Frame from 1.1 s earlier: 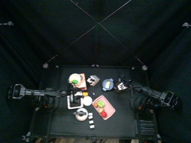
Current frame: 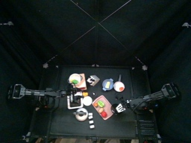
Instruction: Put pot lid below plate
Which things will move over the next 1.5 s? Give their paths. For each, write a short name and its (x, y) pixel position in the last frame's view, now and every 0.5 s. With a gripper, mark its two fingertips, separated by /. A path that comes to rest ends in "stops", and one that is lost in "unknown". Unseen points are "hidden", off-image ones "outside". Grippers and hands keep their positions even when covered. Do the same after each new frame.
black pot lid: (116, 109) (116, 117) (113, 124) (113, 124)
robot's right gripper: (116, 111)/(119, 108) (116, 121)/(118, 119) (113, 126)/(116, 123) (112, 126)/(115, 122)

